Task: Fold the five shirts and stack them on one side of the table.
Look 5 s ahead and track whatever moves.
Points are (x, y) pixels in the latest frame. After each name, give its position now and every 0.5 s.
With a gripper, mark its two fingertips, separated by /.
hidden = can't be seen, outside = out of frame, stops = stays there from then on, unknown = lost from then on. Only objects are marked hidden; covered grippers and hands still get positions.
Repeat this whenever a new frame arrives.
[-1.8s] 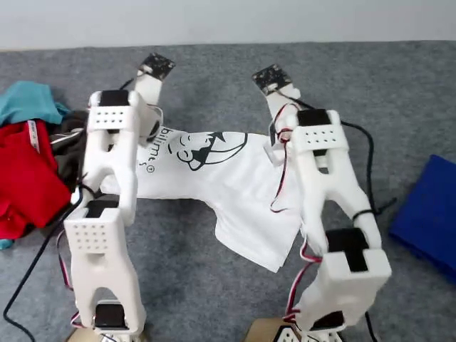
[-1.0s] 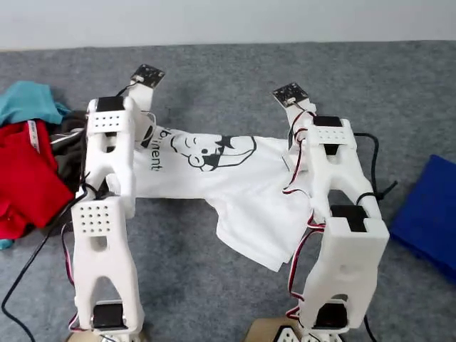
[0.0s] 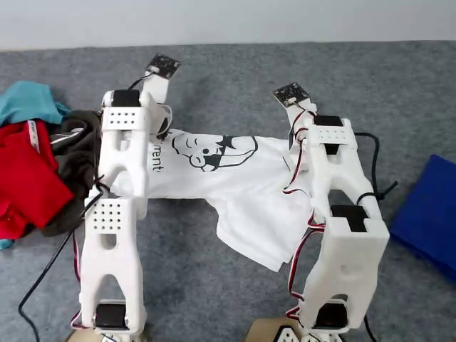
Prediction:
white printed T-shirt: (227, 182) (232, 182) (237, 182) (237, 182) (240, 180) (240, 180) (239, 180) (234, 182) stops
left gripper: (151, 145)/(155, 147) (141, 143)/(144, 144) (130, 140)/(134, 142) (146, 145)/(150, 146) (143, 142)/(147, 143) (149, 150)/(152, 151) (150, 184)/(153, 186) (129, 201)/(132, 202) (127, 187)/(130, 188) (137, 157)/(141, 159) (142, 148)/(145, 149)
right gripper: (304, 172)/(308, 170) (316, 169)/(320, 168) (328, 167)/(331, 165) (310, 160)/(313, 159) (319, 157)/(323, 155) (311, 160)/(315, 159) (311, 173)/(315, 172) (318, 178)/(322, 177) (307, 182)/(311, 181) (301, 168)/(304, 167) (297, 164)/(300, 163)

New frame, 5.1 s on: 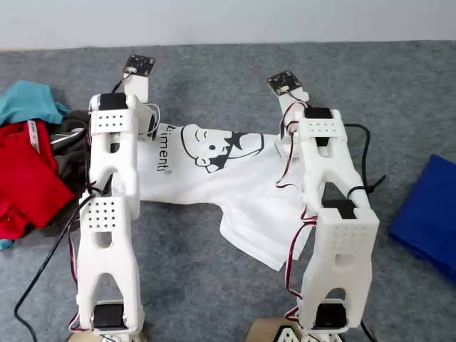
white printed T-shirt: (232, 182) (235, 181) (235, 180) (234, 180) (234, 180) (234, 180) (234, 180) (234, 180) (234, 180) (234, 177) (232, 173)
left gripper: (142, 147)/(146, 148) (138, 140)/(142, 142) (140, 137)/(143, 139) (144, 130)/(147, 131) (163, 131)/(167, 133) (202, 165)/(206, 171) (248, 214)/(253, 227) (252, 223)/(253, 244) (255, 233)/(253, 261) (255, 237)/(256, 242) (265, 225)/(267, 229)
right gripper: (296, 164)/(299, 162) (311, 163)/(314, 162) (305, 158)/(309, 156) (307, 154)/(311, 153) (335, 160)/(339, 158) (375, 195)/(379, 192) (415, 246)/(419, 242) (409, 260)/(413, 257) (403, 274)/(408, 272) stops

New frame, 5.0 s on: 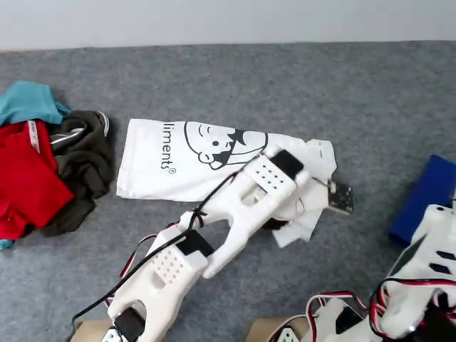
white printed T-shirt: (232, 173) (227, 167) (224, 164) stops
left gripper: (265, 225)/(267, 229) (256, 193)/(258, 197) (247, 177)/(249, 182) (247, 174)/(249, 178) (237, 162)/(239, 167) (241, 161)/(248, 170) (206, 156)/(217, 164) (162, 150)/(177, 156) (118, 144)/(137, 148) (119, 157)/(140, 162) (122, 165)/(143, 171)
right gripper: (403, 274)/(408, 272) (403, 274)/(408, 272) (403, 274)/(408, 272) (403, 274)/(408, 272) (403, 274)/(408, 272) (403, 274)/(408, 272) (404, 270)/(409, 268) (405, 265)/(410, 263) stops

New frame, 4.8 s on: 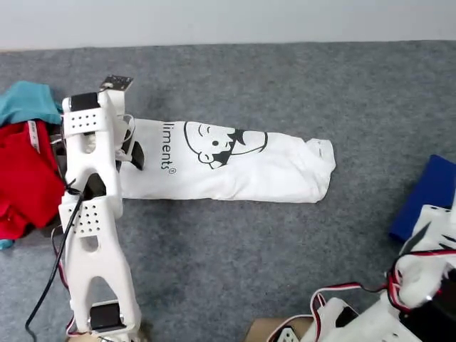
white printed T-shirt: (224, 164) (224, 164) (224, 164) (221, 164) (215, 163) (238, 164) (250, 165) (253, 168) stops
left gripper: (119, 165)/(142, 170) (127, 167)/(145, 172) (134, 169)/(146, 172) (141, 166)/(146, 167) (149, 157)/(153, 159) (222, 166)/(225, 168) (260, 170)/(263, 173) (274, 177)/(278, 180) (242, 163)/(247, 166) (199, 144)/(205, 146) (149, 156)/(156, 158)
right gripper: (406, 260)/(411, 258) (404, 266)/(409, 263) (402, 270)/(407, 268) (401, 271)/(406, 269) (401, 271)/(406, 269) (401, 271)/(406, 269) (401, 271)/(406, 269) (401, 271)/(406, 269) (396, 264)/(401, 262) (389, 255)/(394, 253) (368, 239)/(373, 238)

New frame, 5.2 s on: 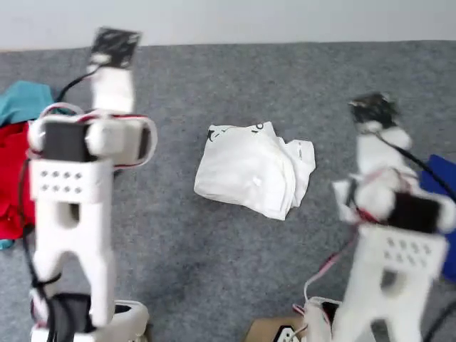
left gripper: (125, 180)/(133, 182) (92, 219)/(98, 219) (94, 234)/(100, 235) (94, 237)/(100, 238) (94, 237)/(100, 238) (94, 237)/(100, 238) (94, 234)/(100, 235) (93, 231)/(100, 232) stops
right gripper: (350, 229)/(355, 228) (281, 173)/(285, 172) (306, 167)/(310, 165) (285, 162)/(288, 160) (260, 176)/(264, 175) (273, 173)/(276, 173) (271, 181)/(275, 180) (269, 189)/(273, 188) (272, 191)/(276, 190) (292, 190)/(295, 189) (301, 182)/(304, 181)

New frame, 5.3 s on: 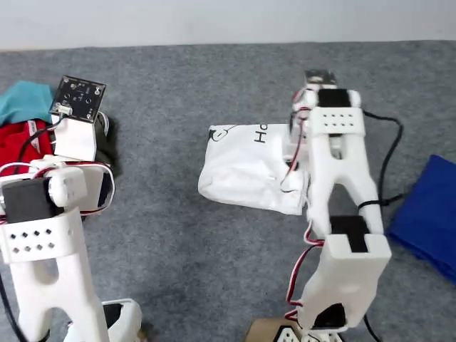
white printed T-shirt: (256, 167) (256, 167) (256, 174) (256, 173) (255, 174) stops
right gripper: (298, 175)/(301, 174) (235, 185)/(239, 184) (233, 207)/(237, 205) (220, 194)/(223, 193) (208, 204)/(211, 202) (224, 176)/(227, 174) (273, 161)/(276, 160) (280, 156)/(284, 155) (241, 152)/(245, 150) (232, 153)/(236, 151) (242, 146)/(245, 145)

